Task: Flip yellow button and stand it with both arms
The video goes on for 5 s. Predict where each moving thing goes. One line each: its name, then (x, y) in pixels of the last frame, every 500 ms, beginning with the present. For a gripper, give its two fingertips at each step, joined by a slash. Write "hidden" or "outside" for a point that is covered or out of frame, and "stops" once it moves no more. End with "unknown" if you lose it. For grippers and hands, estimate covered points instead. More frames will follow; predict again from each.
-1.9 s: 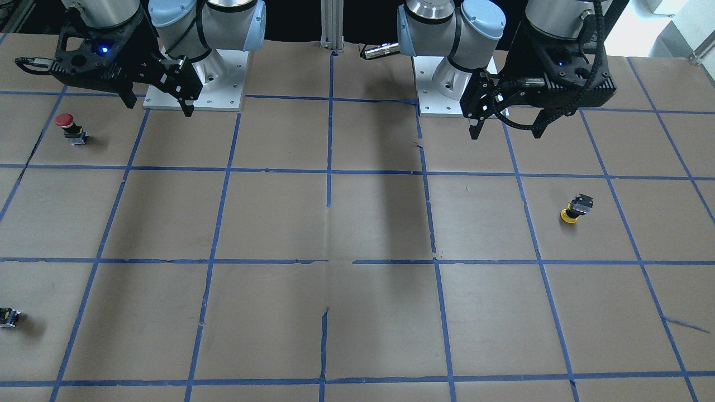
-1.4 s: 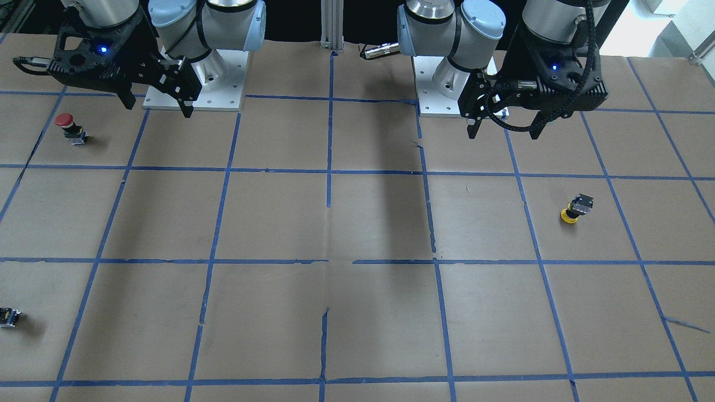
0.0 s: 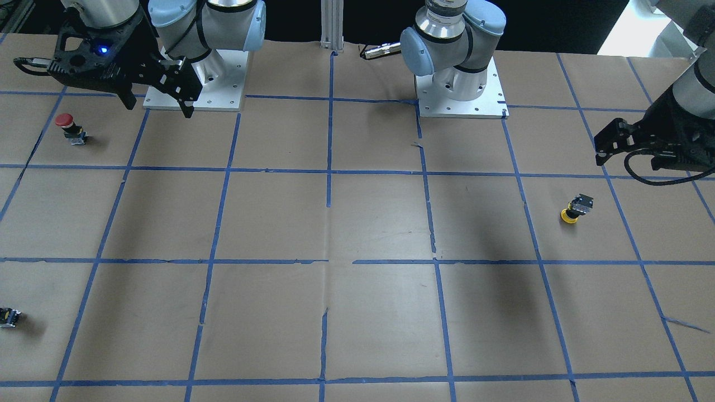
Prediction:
yellow push button: (577, 209) (577, 209) (577, 209) (577, 209) (577, 209) (577, 209) (574, 206) (567, 196) (553, 184) (484, 146) (433, 123)
robot's left gripper: (651, 163)/(599, 160) (649, 180)/(601, 174) (627, 195)/(586, 183) (616, 206)/(579, 190) (603, 207)/(567, 193) (594, 206)/(563, 193) (586, 204)/(570, 198) (593, 198)/(576, 192) (563, 177)/(547, 169) (497, 147)/(488, 134) (439, 116)/(436, 98)
robot's right gripper: (188, 114)/(135, 106) (189, 114)/(136, 106) (190, 114)/(137, 106) (190, 114)/(138, 106) (190, 113)/(138, 106) (191, 113)/(138, 106) (191, 114)/(139, 106) (192, 113)/(139, 106) (195, 117)/(147, 106) (185, 105)/(166, 84) (186, 104)/(192, 69)

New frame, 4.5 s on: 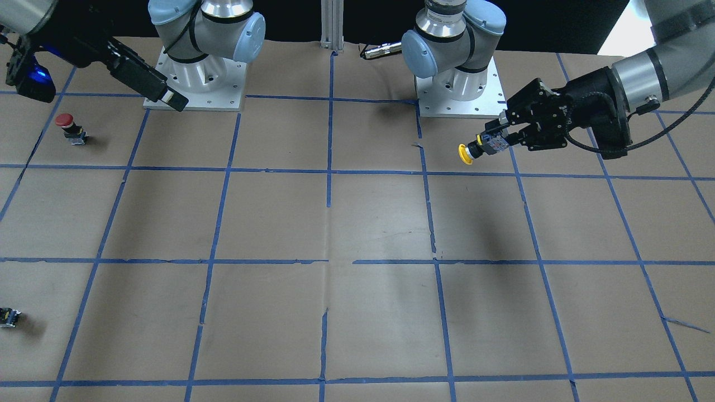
yellow push button: (484, 146) (433, 123) (383, 100) (361, 68) (360, 39) (334, 28) (328, 24) stops
robot's left gripper: (497, 147)/(488, 134) (439, 116)/(436, 98) (374, 99)/(374, 75) (368, 61)/(371, 31) (369, 44)/(373, 13) (344, 37)/(344, 5) (340, 31)/outside stops
robot's right gripper: (185, 105)/(166, 84) (186, 104)/(192, 69) (203, 84)/(217, 45) (221, 71)/(237, 29) (225, 71)/(246, 26) (243, 63)/(265, 12) (262, 47)/outside (286, 33)/outside (288, 33)/outside (292, 42)/outside (307, 45)/outside

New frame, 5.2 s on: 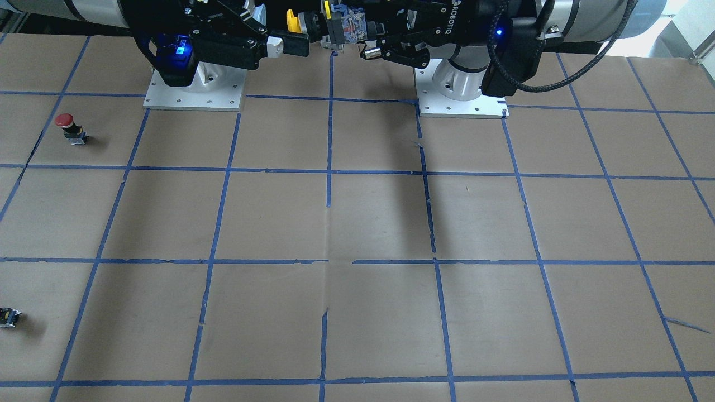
yellow push button: (326, 26) (309, 31) (292, 36) (268, 50) (225, 85) (182, 120) (128, 147) (66, 168) (43, 182) (42, 192) (42, 203)
robot's left gripper: (338, 33)/(338, 1) (337, 31)/outside (346, 38)/outside (366, 48)/outside (398, 81)/(377, 30) (452, 132)/(412, 107) (493, 145)/(438, 134) (513, 148)/(457, 145) (524, 147)/(466, 143) stops
robot's right gripper: (310, 44)/outside (319, 37)/(322, 14) (315, 38)/(319, 14) (240, 74)/(251, 50) (201, 120)/(212, 103) (192, 139)/(186, 131) (122, 143)/(106, 145) (66, 163)/(47, 173) (47, 175)/(30, 187) (42, 195)/(28, 208) (47, 199)/(35, 213)

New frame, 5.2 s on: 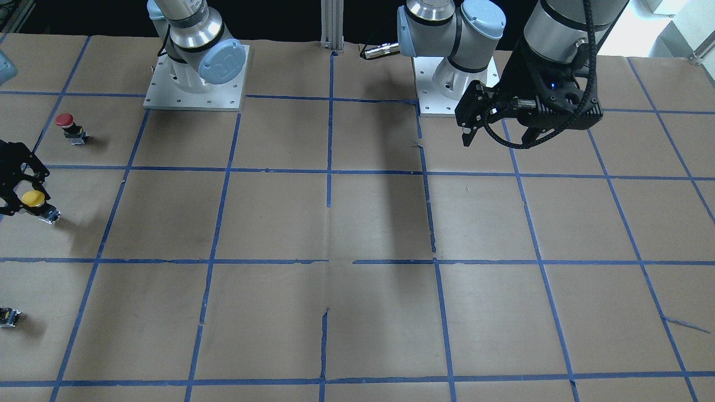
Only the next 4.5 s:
robot's right gripper: (48, 199)/(37, 213) (53, 200)/(42, 214) (55, 196)/(38, 218) (43, 178)/(8, 208) (53, 149)/(1, 167) (92, 132)/(41, 133) (148, 105)/(96, 97) (188, 100)/(137, 89) (202, 91)/(152, 82) (193, 88)/(142, 79)

